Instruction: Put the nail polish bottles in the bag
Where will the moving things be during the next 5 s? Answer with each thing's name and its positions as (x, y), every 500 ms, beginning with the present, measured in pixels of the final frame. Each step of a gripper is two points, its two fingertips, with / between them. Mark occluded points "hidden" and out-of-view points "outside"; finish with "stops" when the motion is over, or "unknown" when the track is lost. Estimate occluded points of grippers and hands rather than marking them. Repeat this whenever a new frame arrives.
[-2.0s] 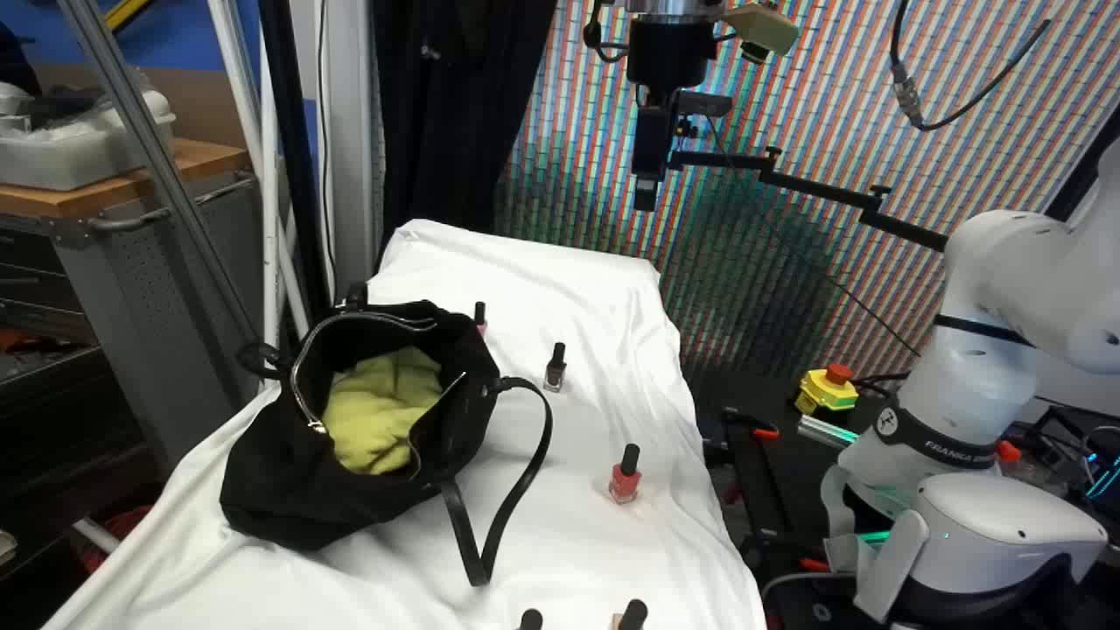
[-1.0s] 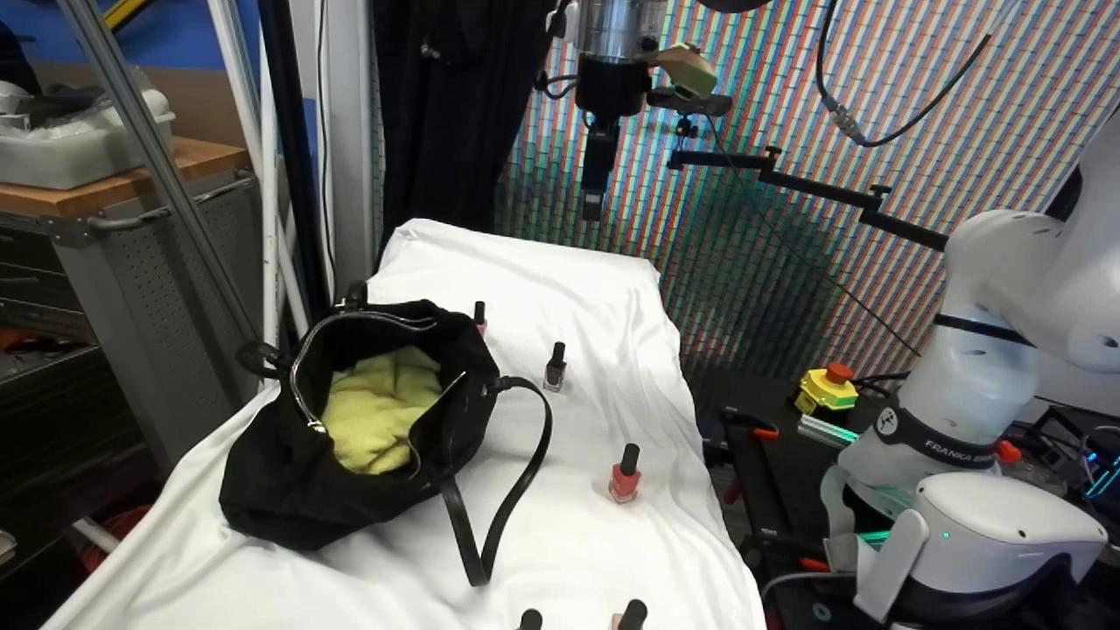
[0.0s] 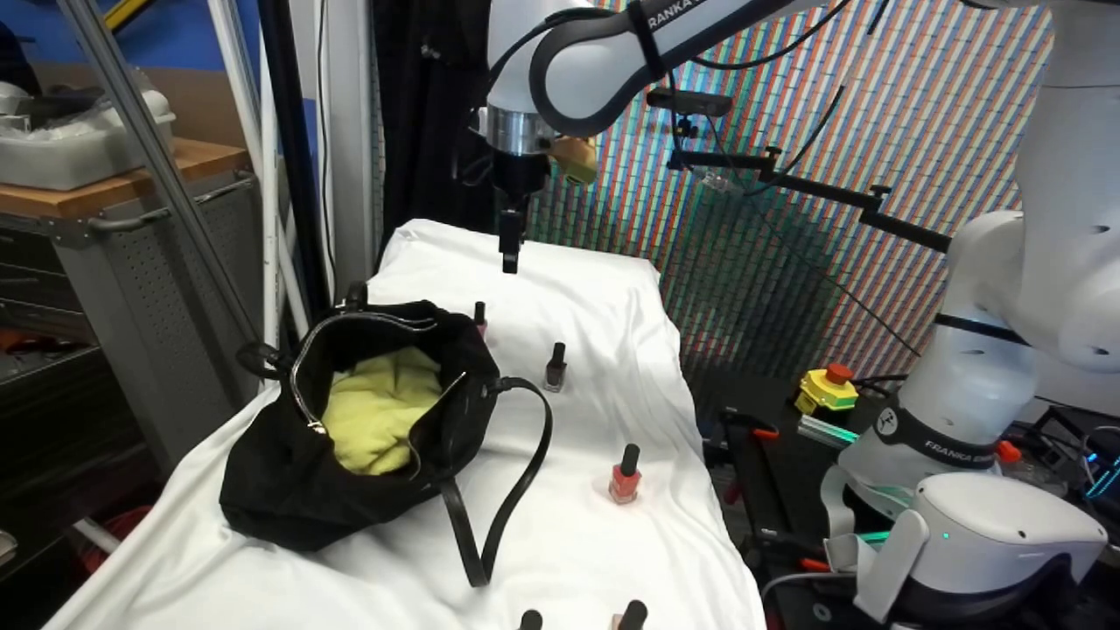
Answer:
pink nail polish bottle: (479, 322) (479, 322) (479, 322) (479, 322) (479, 322) (479, 322) (479, 322) (479, 322) (476, 313) (466, 295) (447, 258)
gripper: (517, 242)/(511, 270) (494, 266)/(493, 293) (485, 285)/(488, 311) (489, 296)/(494, 322) (485, 312)/(492, 337) (482, 320)/(489, 345) (482, 321)/(489, 345) (484, 329)/(490, 345) (481, 323)/(484, 334) (472, 304)/(476, 315) (459, 254)/(459, 266)

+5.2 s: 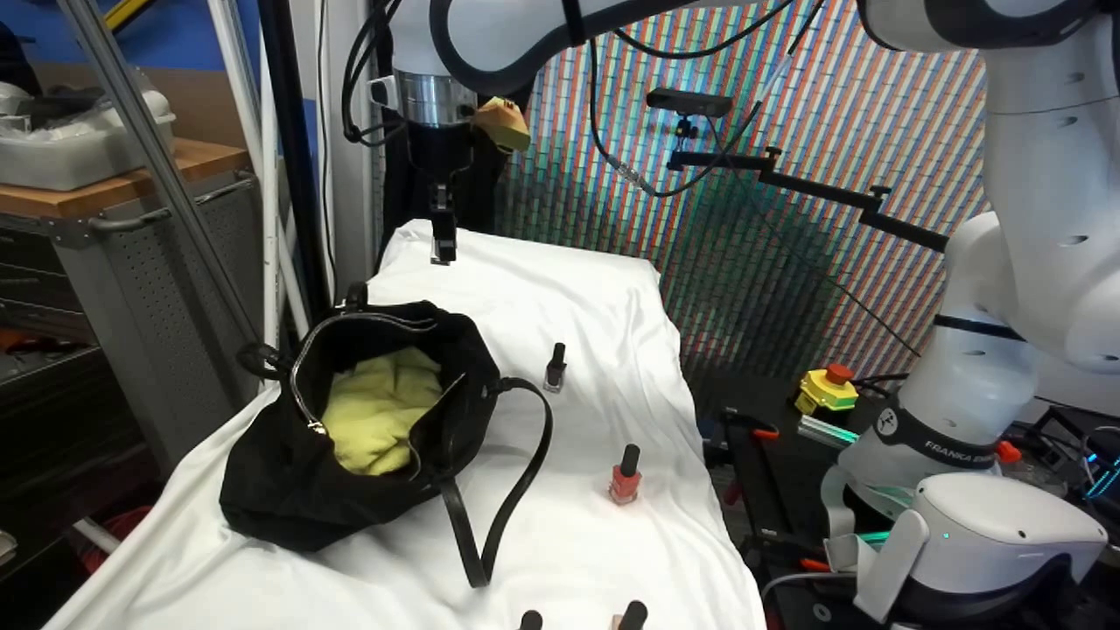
pink nail polish bottle: (439, 243) (416, 296) (402, 349) (387, 367) (384, 406) (393, 418) stops
gripper: (450, 245)/(449, 258) (426, 290)/(424, 309) (417, 341)/(415, 365) (401, 357)/(394, 382) (383, 351)/(367, 386) (382, 331)/(351, 388) (432, 312)/(399, 368) (512, 310)/(476, 356) (544, 338)/(504, 378) (564, 347)/(525, 382) (580, 338)/(542, 368)

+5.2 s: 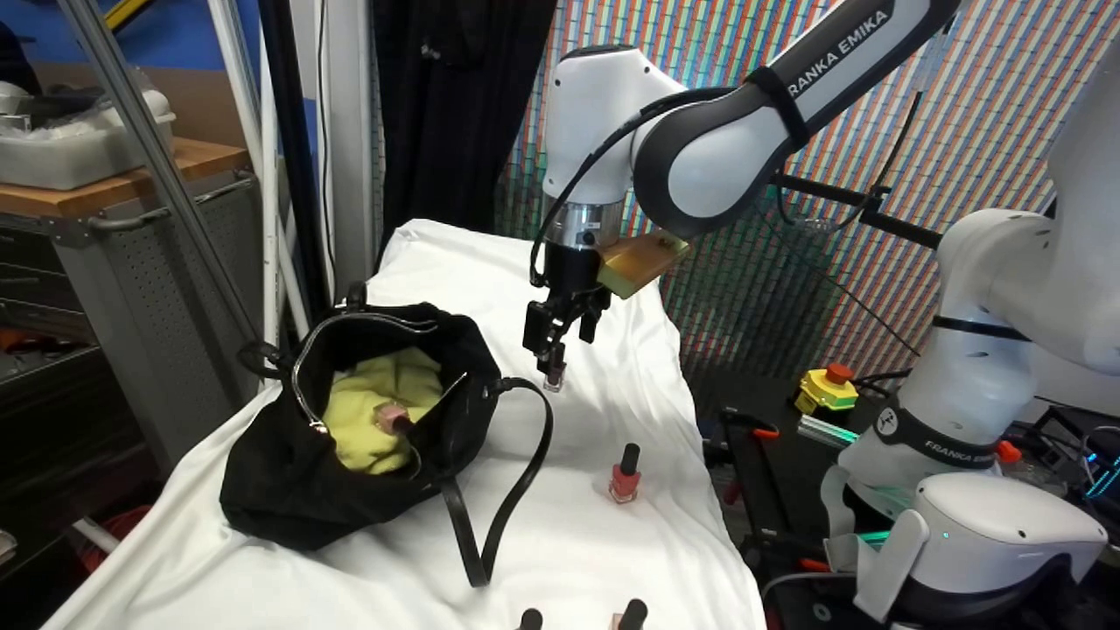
gripper: (584, 340)/(546, 369) (584, 330)/(551, 359) (579, 338)/(552, 369) (577, 357)/(556, 391) (578, 366)/(559, 399) (575, 365)/(557, 398) (566, 356)/(547, 388) (564, 358)/(545, 390) (560, 360)/(542, 392) (560, 363)/(545, 392) (564, 364)/(551, 390)

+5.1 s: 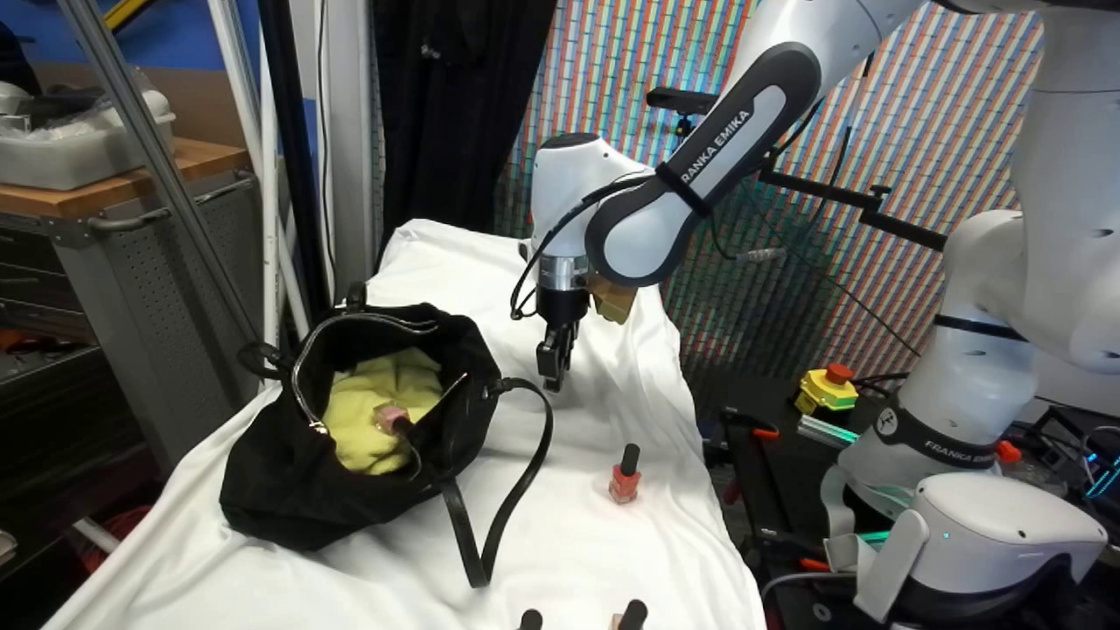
dark maroon nail polish bottle: (555, 367) (553, 364) (546, 343) (520, 326) (466, 339) (394, 358) (360, 400) (353, 409) stops
gripper: (563, 365)/(553, 387) (560, 368)/(554, 382) (556, 347)/(549, 361) (531, 318)/(522, 335) (482, 340)/(471, 363) (417, 358)/(401, 385) (376, 350)/(348, 387) (384, 327)/(336, 385) (448, 311)/(408, 367) (556, 307)/(527, 360) (628, 352)/(610, 408)

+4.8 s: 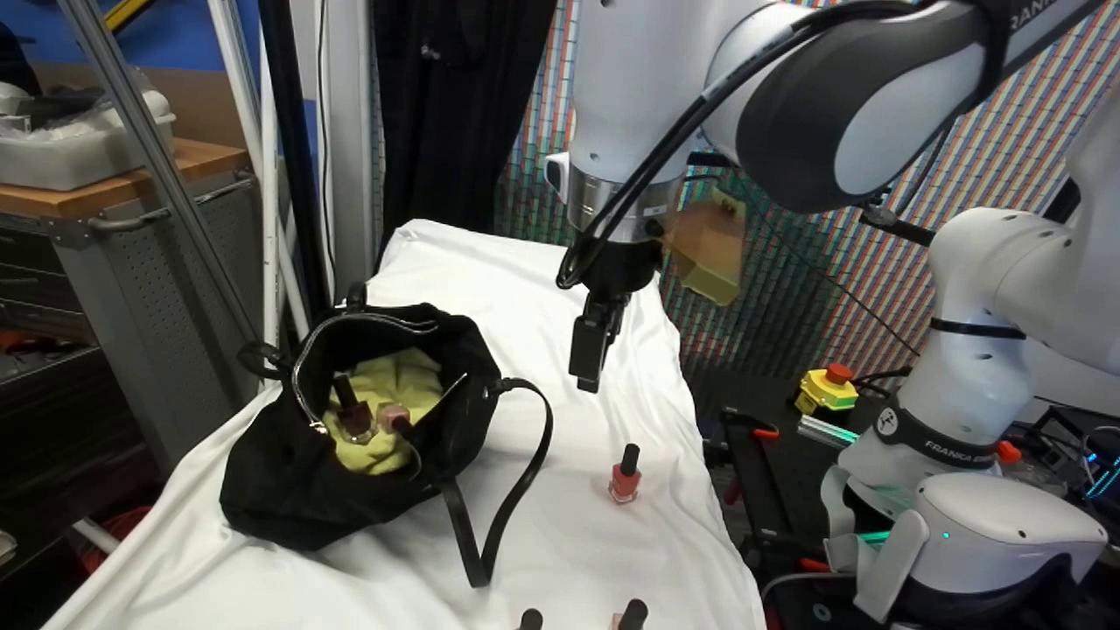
gripper: (606, 329)/(585, 383) (647, 385)/(631, 444) (648, 416)/(647, 479) (624, 425)/(637, 487) (611, 432)/(635, 491) (606, 440)/(635, 497) stops

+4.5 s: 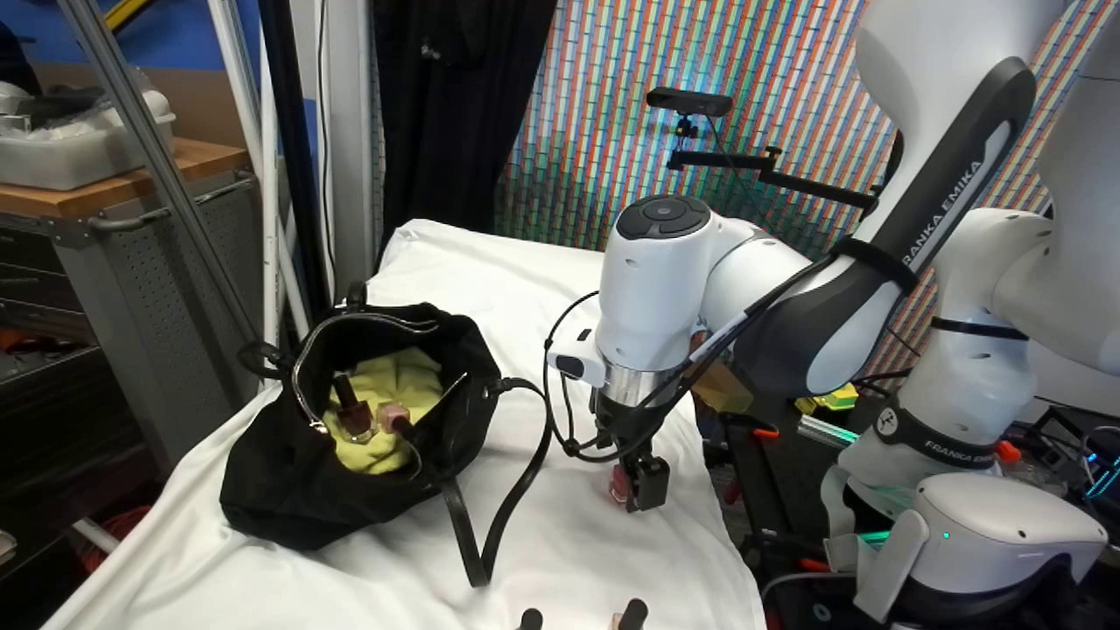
red nail polish bottle: (625, 474) (625, 474) (625, 474) (625, 474) (622, 471) (614, 462) (593, 438) (537, 385) (460, 343) (399, 332) (374, 346)
gripper: (603, 447)/(633, 504) (601, 443)/(631, 500) (605, 440)/(635, 497) (607, 442)/(637, 496) (610, 452)/(634, 493) (613, 462)/(627, 486) (594, 441)/(606, 466) (540, 383)/(542, 410) (467, 333)/(455, 358) (422, 332)/(404, 355) (394, 336)/(375, 358)

